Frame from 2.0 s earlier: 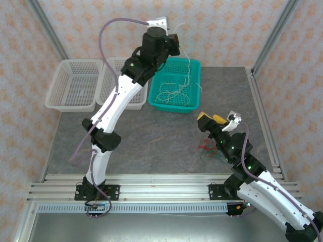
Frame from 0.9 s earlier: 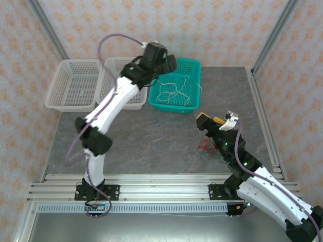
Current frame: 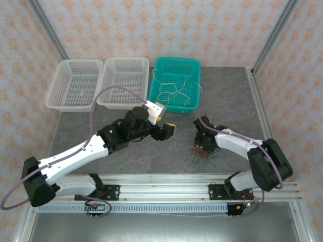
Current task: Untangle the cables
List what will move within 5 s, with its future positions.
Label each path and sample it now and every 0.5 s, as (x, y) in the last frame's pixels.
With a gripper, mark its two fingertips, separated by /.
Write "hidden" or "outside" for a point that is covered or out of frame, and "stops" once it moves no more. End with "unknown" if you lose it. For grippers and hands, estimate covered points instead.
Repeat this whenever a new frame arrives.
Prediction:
red cable: (200, 152) (168, 150) (159, 147) (159, 147) (160, 147) (164, 145) (167, 144) (159, 138) (152, 131) (145, 125) (137, 110)
red cable: (203, 152) (171, 148) (162, 146) (162, 146) (164, 146) (171, 146) (177, 146) (180, 146) (183, 145) stops
green cable: (207, 158) (175, 153) (166, 151) (166, 151) (168, 151) (174, 151) (180, 152) (182, 151) (184, 150) stops
green cable: (204, 157) (173, 152) (164, 150) (164, 150) (166, 150) (172, 151) (178, 152) (179, 150) (179, 148) stops
robot's left gripper: (161, 117)/(174, 126) (136, 117)/(151, 119) (148, 128)/(157, 128) (164, 129)/(170, 130) (165, 136)/(169, 138) (169, 129)/(169, 129) (173, 123)/(174, 123) (151, 108)/(151, 108) (141, 111)/(142, 111) (137, 91)/(137, 91) (119, 54)/(119, 54)
robot's right gripper: (199, 144)/(202, 145) (155, 138)/(162, 138) (177, 126)/(187, 127) (180, 131)/(190, 132) (181, 131)/(191, 132) (178, 134)/(188, 135) (169, 139)/(175, 139) (184, 143)/(185, 144) (189, 137)/(193, 140) (189, 124)/(198, 128) (193, 125)/(203, 129)

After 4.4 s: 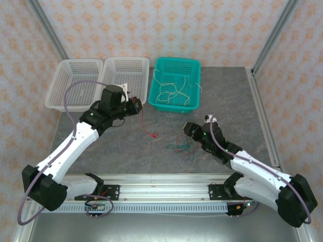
red cable: (146, 127) (138, 112) (130, 97) (122, 98) hidden (117, 99) stops
red cable: (185, 145) (185, 145) (185, 145) (185, 145) (185, 145) (185, 145) (185, 144) (182, 143) (180, 142) (180, 139) (181, 137)
robot's left gripper: (141, 103)/(141, 103) (120, 58)/(120, 58) (127, 71)/(127, 71) (116, 67)/(128, 63) (139, 91)/(152, 93) (172, 136)/(183, 140) (167, 141)/(178, 144) (164, 140)/(171, 139) (159, 136)/(165, 136) (162, 134)/(167, 134) (175, 134)/(179, 137)
robot's right gripper: (187, 125)/(196, 129) (192, 125)/(201, 129) (195, 127)/(204, 132) (194, 128)/(204, 133) (189, 129)/(200, 134) (193, 138)/(203, 143) (187, 148)/(193, 151) (191, 150)/(191, 150) (188, 145)/(188, 145) (188, 141)/(188, 141) (180, 135)/(180, 135)

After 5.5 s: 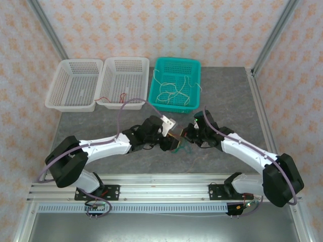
red cable: (181, 137) (180, 138) (176, 140) (174, 142) (170, 138) (152, 117) (141, 112) (130, 109) (109, 110) (120, 80) (124, 88)
green cable: (182, 147) (182, 147) (182, 146) (180, 147) (175, 146) (173, 145) (176, 145) (181, 145) (183, 145) stops
green cable: (178, 147) (178, 147) (178, 147) (176, 147) (172, 146) (171, 145) (174, 145) (179, 144) (182, 144) stops
robot's left gripper: (175, 138)/(179, 142) (177, 138)/(182, 143) (179, 141)/(179, 141) (182, 134)/(182, 134) (179, 125)/(179, 125) (117, 83)/(117, 83) (81, 80)/(82, 80) (93, 80)/(93, 80) (105, 65)/(105, 65) (114, 32)/(114, 32) (126, 63)/(126, 63)
robot's right gripper: (182, 135)/(182, 135) (178, 136)/(178, 136) (178, 134)/(182, 137) (188, 137)/(197, 140) (178, 139)/(181, 139) (180, 136)/(181, 136) (186, 135)/(188, 136) (188, 136)/(191, 136) (189, 136)/(191, 137) stops

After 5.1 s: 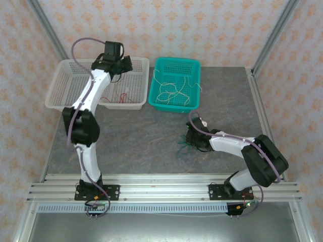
red cable: (124, 92) (127, 90) (129, 88) stops
green cable: (185, 146) (185, 147) (180, 149) (175, 150) (175, 150) (175, 150) (175, 150) (174, 141) (175, 138) (176, 134) (177, 134)
green cable: (184, 144) (184, 146) (179, 147) (174, 147) (174, 146) (174, 146) (173, 146) (171, 139) (172, 136) (174, 131) (175, 131)
robot's left gripper: (127, 65)/(127, 65) (115, 70)/(125, 67) (127, 89)/(137, 88) (138, 124)/(147, 123) (164, 142)/(167, 142) (166, 141)/(168, 141) (164, 138)/(167, 138) (158, 135)/(164, 134) (152, 133)/(157, 130) (164, 140)/(166, 137) (168, 140)/(171, 136)
robot's right gripper: (190, 138)/(192, 139) (190, 138)/(192, 139) (175, 138)/(177, 139) (175, 126)/(179, 128) (185, 131)/(190, 133) (180, 147)/(186, 149) (176, 156)/(181, 157) (183, 149)/(183, 149) (184, 146)/(184, 146) (184, 143)/(184, 143) (184, 143)/(184, 143)

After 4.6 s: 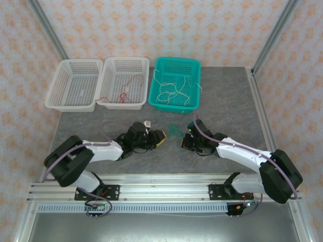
green cable: (176, 134) (177, 134) (178, 134) (179, 134) (181, 134) (181, 134) (181, 134) (182, 134) (187, 134) (191, 132) (181, 131)
robot's left gripper: (164, 139)/(166, 136) (168, 140)/(171, 136) (173, 134)/(176, 130) (177, 134)/(177, 133) (174, 135)/(177, 131) (165, 127)/(168, 125) (169, 130)/(172, 127) (172, 127)/(173, 127) (152, 119)/(152, 119) (120, 118)/(120, 118) (144, 124)/(150, 123)
robot's right gripper: (184, 143)/(184, 143) (184, 143)/(184, 143) (184, 144)/(184, 144) (184, 144)/(184, 144) (186, 143)/(186, 143) (186, 143)/(186, 143) (186, 143)/(186, 143) (187, 143)/(187, 143) (201, 149)/(202, 149) (224, 149)/(225, 149) (203, 138)/(204, 138)

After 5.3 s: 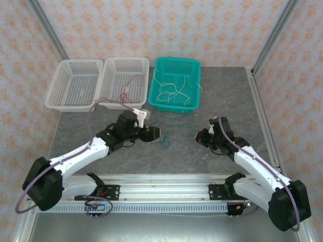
green cable: (174, 135) (169, 135) (152, 150) (159, 152) (162, 150) (182, 146) (192, 144) (179, 127) (156, 105) (147, 100) (121, 73)
green cable: (165, 139) (158, 138) (141, 136) hidden hidden hidden hidden (126, 131) stops
robot's left gripper: (151, 129)/(160, 130) (154, 132)/(164, 134) (137, 133)/(137, 133) (138, 135)/(139, 135) (148, 134)/(148, 134) (150, 129)/(150, 129) (130, 135)/(134, 135) (126, 129)/(139, 126) (126, 113)/(139, 108) (163, 109)/(165, 107) (139, 90)/(139, 89)
robot's right gripper: (197, 137)/(197, 137) (190, 135)/(190, 135) (213, 130)/(213, 130) (177, 129)/(184, 132) (158, 137)/(165, 136) (166, 130)/(166, 130) (197, 128)/(197, 128) (188, 113)/(188, 113) (159, 90)/(159, 90) (153, 88)/(153, 88) (162, 89)/(172, 91)

